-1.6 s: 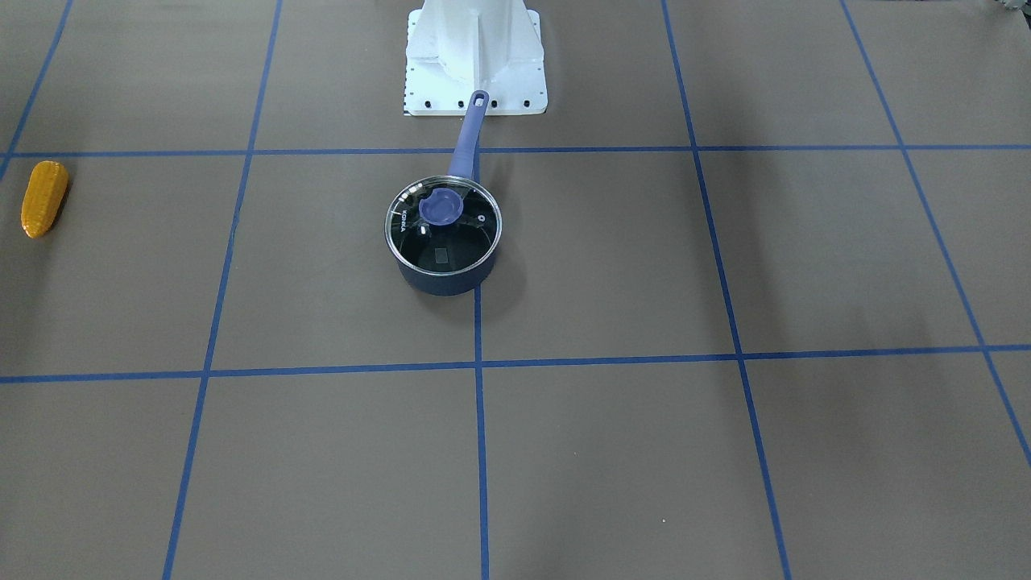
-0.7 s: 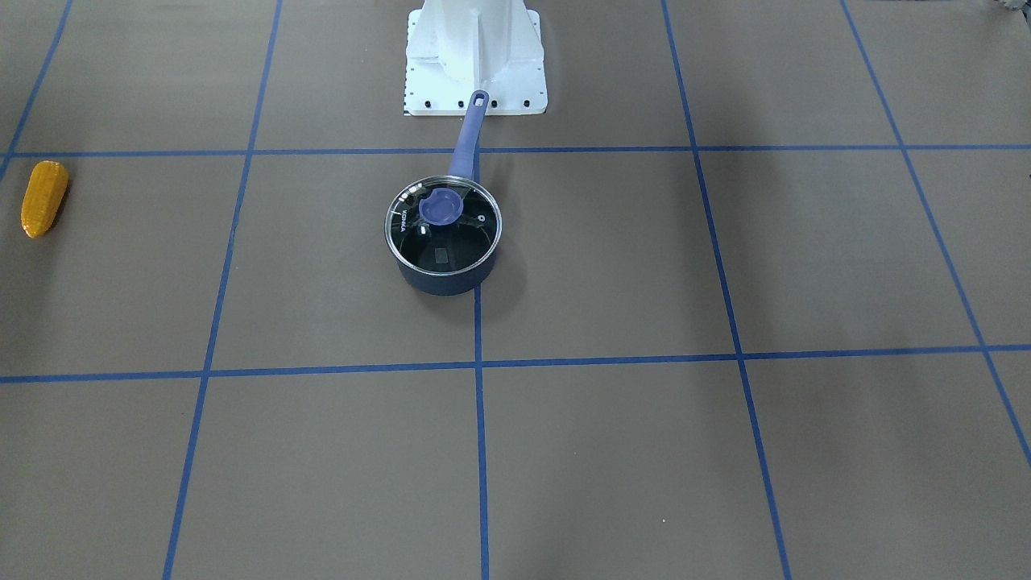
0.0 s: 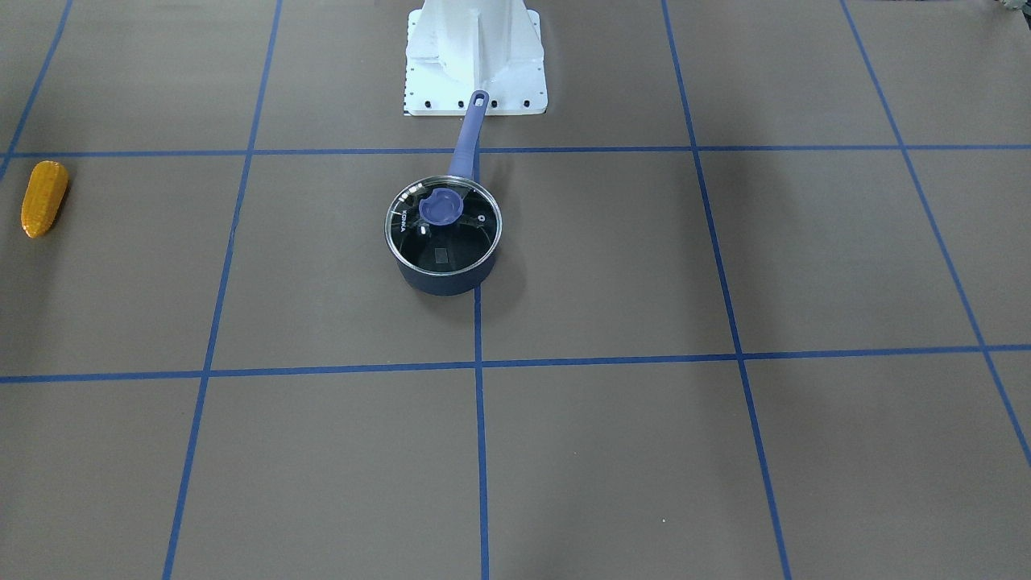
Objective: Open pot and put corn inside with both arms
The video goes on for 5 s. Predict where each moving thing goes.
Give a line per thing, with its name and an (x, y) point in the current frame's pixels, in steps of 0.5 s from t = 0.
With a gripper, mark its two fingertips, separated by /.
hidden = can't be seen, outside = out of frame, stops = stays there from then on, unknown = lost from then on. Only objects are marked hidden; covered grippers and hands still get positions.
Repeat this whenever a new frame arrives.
glass lid with blue knob: (443, 224) (443, 224) (443, 224) (443, 224) (443, 224) (443, 224) (443, 224) (443, 224) (445, 221) (448, 215) (527, 212)
robot's left gripper: outside outside/(995, 223) (904, 262)/(841, 238) (724, 252)/(659, 232) (558, 193)/(495, 181) (480, 191)/(417, 186) (481, 207)/(420, 208) (478, 212)/(418, 214) (472, 219)/(417, 221) (463, 215)/(420, 215) (522, 204)/(479, 198)

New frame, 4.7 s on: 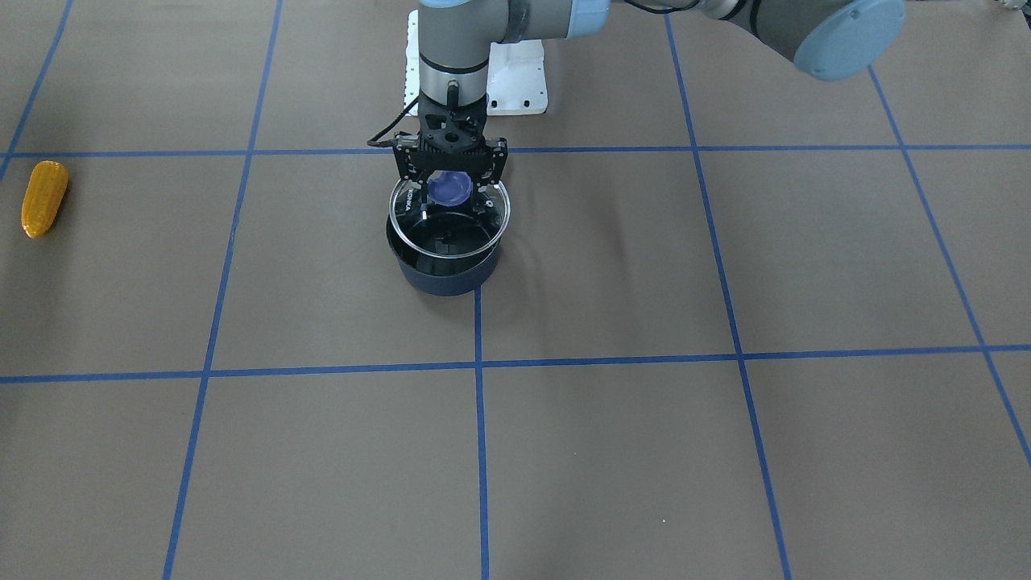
glass lid with blue knob: (449, 213) (586, 212) (722, 211) (820, 214) (830, 224) (830, 232) stops
robot's left gripper: (470, 206)/(427, 204) (589, 208)/(547, 199) (754, 220)/(713, 205) (853, 214)/(815, 196) (858, 230)/(823, 210) (858, 237)/(824, 217) (870, 240)/(822, 212) (946, 241)/(889, 217) outside outside outside
robot's right gripper: outside outside outside outside outside outside outside outside outside outside (14, 200)/outside

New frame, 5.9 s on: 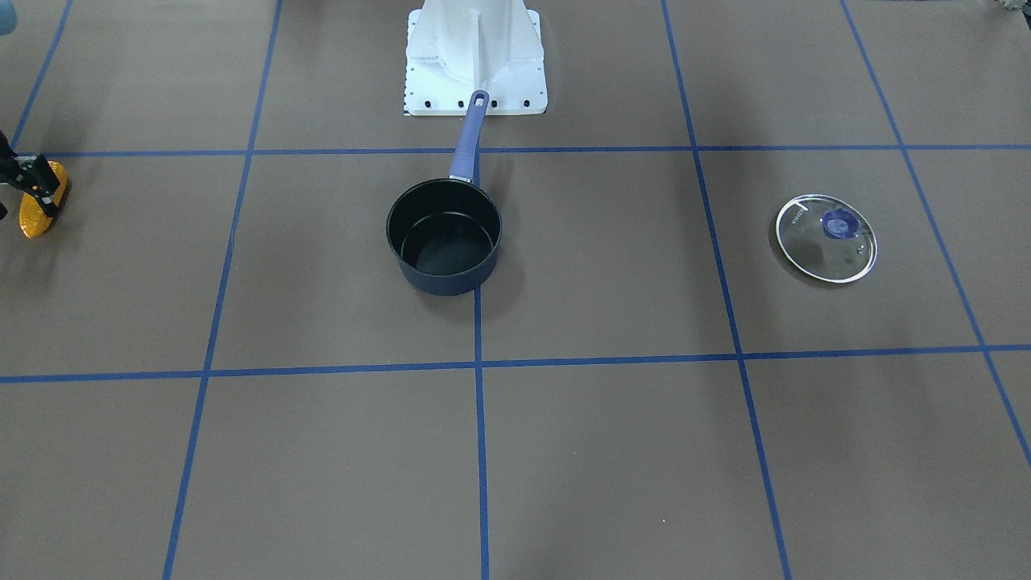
yellow corn cob: (44, 198) (63, 197) (116, 200) (222, 210) (328, 219) (383, 226) (414, 232) (446, 238) stops
robot's right gripper: (54, 217)/(4, 219) (59, 219)/(35, 221) (117, 219)/(94, 225) (191, 232)/(168, 238) (335, 239)/(311, 241) (429, 242)/(405, 242) (458, 236)/(410, 235) (406, 275)/(342, 271) (213, 326)/(131, 326) (3, 298)/outside outside

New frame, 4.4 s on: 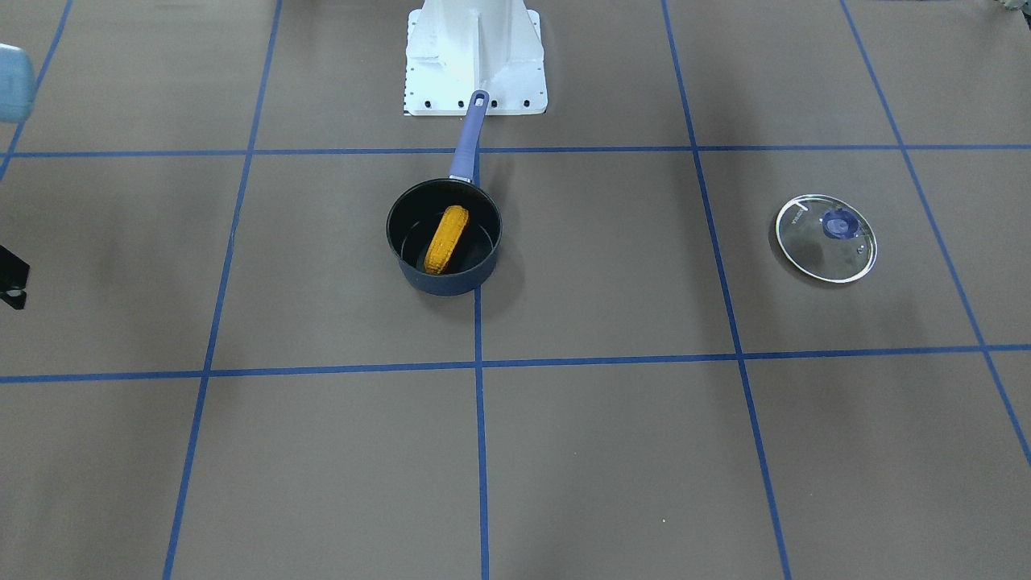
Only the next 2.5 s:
robot's right gripper: (20, 305)/outside outside outside stops

